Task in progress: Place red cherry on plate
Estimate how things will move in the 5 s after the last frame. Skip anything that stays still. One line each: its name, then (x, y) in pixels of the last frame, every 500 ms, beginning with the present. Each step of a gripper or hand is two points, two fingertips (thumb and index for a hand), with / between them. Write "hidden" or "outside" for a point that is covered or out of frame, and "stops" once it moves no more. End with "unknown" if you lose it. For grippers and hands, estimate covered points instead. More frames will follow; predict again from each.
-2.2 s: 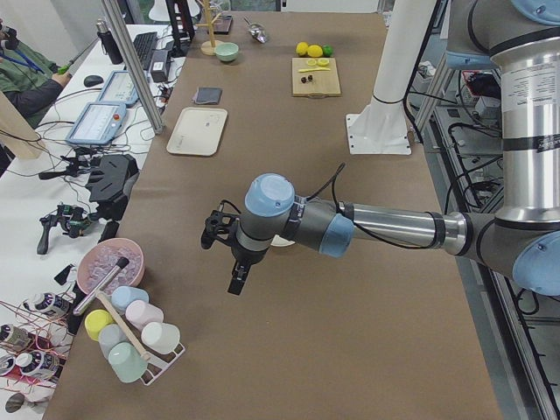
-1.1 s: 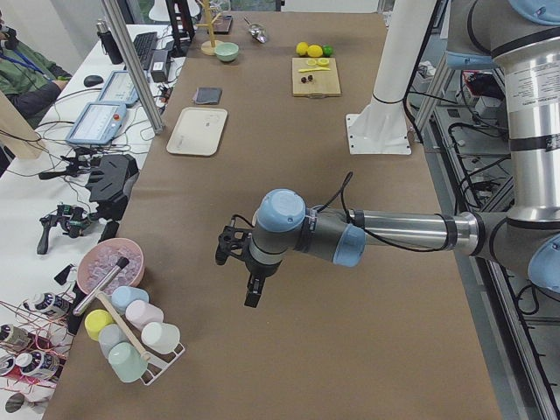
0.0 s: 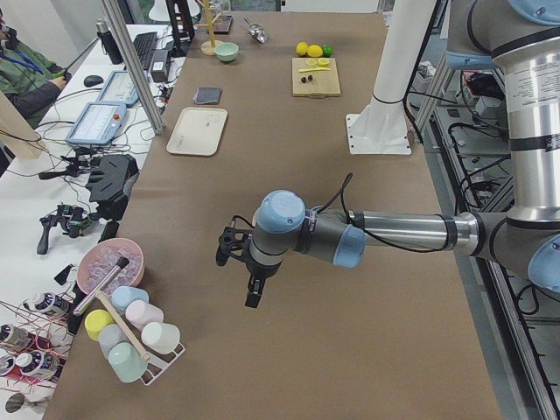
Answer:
person's hand: (63, 75)/(70, 76) (62, 73)/(69, 75) (63, 70)/(70, 72) (66, 68)/(73, 70) (68, 65)/(76, 67) (71, 63)/(79, 64) (73, 60)/(81, 61) (73, 60)/(82, 62) (73, 63)/(81, 63) (70, 63)/(78, 63) (57, 55)/(65, 56)
robot's left gripper: (250, 302)/(258, 271) (252, 305)/(260, 274) (253, 306)/(260, 274) (251, 306)/(258, 275) (251, 307)/(258, 275) (251, 308)/(258, 276) (251, 308)/(258, 277) (251, 308)/(259, 277) (254, 303)/(262, 271) (251, 282)/(260, 253) (255, 263)/(262, 236)

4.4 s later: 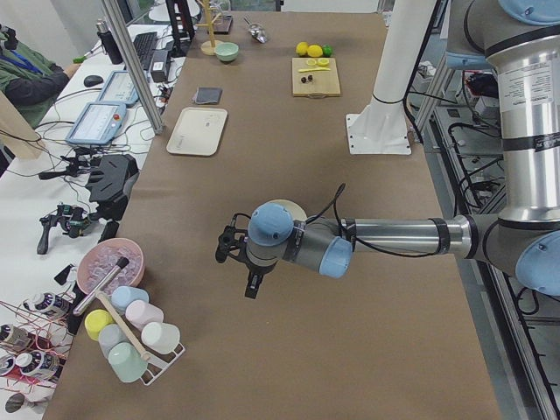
round cream plate: (280, 223) (280, 223) (280, 223) (280, 223) (280, 223) (282, 222) (286, 220) (264, 195) (251, 158) (252, 136) (268, 132)
person's hand: (73, 65)/(80, 65) (60, 57)/(68, 58) (47, 49)/(55, 51) (36, 45)/(42, 45) (25, 40)/(29, 38) (23, 42)/(28, 40) (27, 48)/(35, 47) (27, 46)/(35, 46) (30, 47)/(38, 47) (33, 49)/(41, 49) (35, 50)/(42, 50)
robot's left gripper: (252, 289)/(261, 259) (253, 266)/(260, 239) (265, 253)/(270, 229) (275, 253)/(281, 231) (281, 253)/(287, 233) (286, 246)/(288, 242) (282, 241)/(283, 239) (261, 220)/(261, 219) (243, 174)/(243, 172) (260, 147)/(260, 146) (283, 143)/(283, 142)
robot's right gripper: (283, 7)/(284, 1) (283, 8)/(283, 2) (283, 9)/(284, 3) (283, 9)/(283, 3) (283, 9)/(283, 3) (283, 9)/(283, 2) (283, 9)/(283, 2) (283, 8)/(283, 2) (279, 13)/(278, 7) (269, 25)/(269, 20) (272, 40)/(271, 34)

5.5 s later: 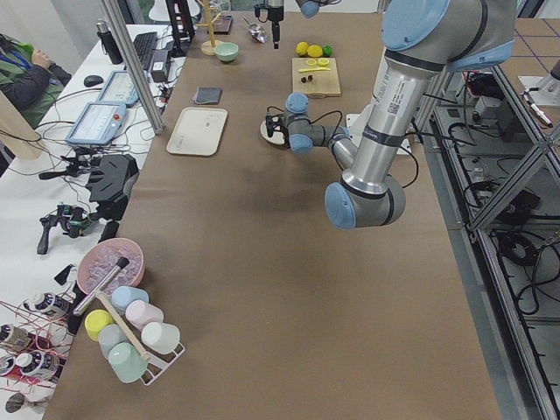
dark red cherry: (304, 80) (304, 80) (304, 80) (304, 80) (304, 80) (303, 78) (297, 76) (290, 84) (283, 106) (279, 120) (280, 125)
dark red cherry: (310, 78) (310, 78) (310, 78) (310, 78) (310, 78) (309, 78) (303, 76) (296, 84) (289, 106) (286, 119) (287, 123)
person's hand: (37, 51)/(43, 52) (37, 51)/(43, 52) (37, 51)/(44, 52) (38, 52)/(44, 53) (38, 52)/(45, 53) (39, 52)/(46, 53) (39, 52)/(46, 53) (39, 52)/(46, 54) (39, 52)/(46, 54) (42, 54)/(49, 56) (47, 57)/(54, 58)
robot's left gripper: (286, 145)/(285, 141) (272, 150)/(270, 132) (256, 151)/(257, 132) (253, 151)/(254, 133) (252, 150)/(254, 132) (252, 150)/(253, 132) (250, 151)/(252, 133) (233, 159)/(238, 142) (229, 175)/(234, 158) (228, 181)/(233, 164) (227, 182)/(232, 165)
robot's right gripper: (276, 51)/(275, 45) (285, 67)/(283, 59) (296, 79)/(294, 71) (301, 83)/(298, 75) (305, 83)/(302, 78) (305, 82)/(304, 80) (301, 74)/(300, 72) (291, 82)/(290, 80) (283, 107)/(282, 104) (279, 130)/(278, 127) (281, 134)/(280, 130)

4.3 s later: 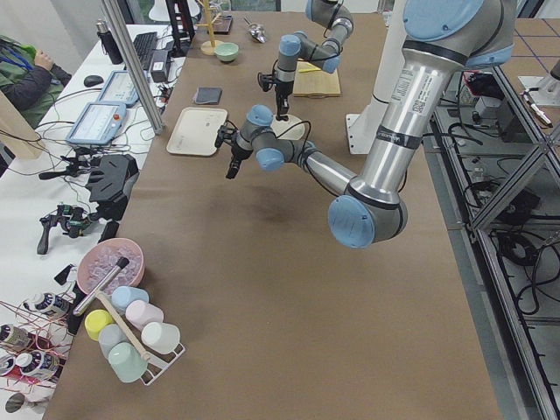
dark red cherry: (279, 118) (280, 123) (280, 128) stops
dark red cherry: (285, 117) (286, 121) (287, 126) stops
person's hand: (39, 52)/(46, 54) (45, 55)/(52, 57) (50, 58)/(57, 59) (54, 61)/(61, 62) (55, 64)/(62, 67) (55, 67)/(62, 71) stops
robot's left gripper: (229, 178)/(234, 161) (228, 182)/(233, 165) (227, 183)/(232, 166) (224, 190)/(229, 173) (205, 222)/(214, 202) (188, 271)/(202, 244) (212, 302)/(222, 270) (230, 309)/(238, 276) (230, 302)/(238, 269) stops
robot's right gripper: (280, 121)/(278, 118) (280, 133)/(279, 130) (283, 133)/(281, 128) (280, 118)/(278, 106) (265, 79)/(264, 70) (262, 44)/(261, 36) (277, 19)/(275, 12) (289, 9)/(287, 2) stops

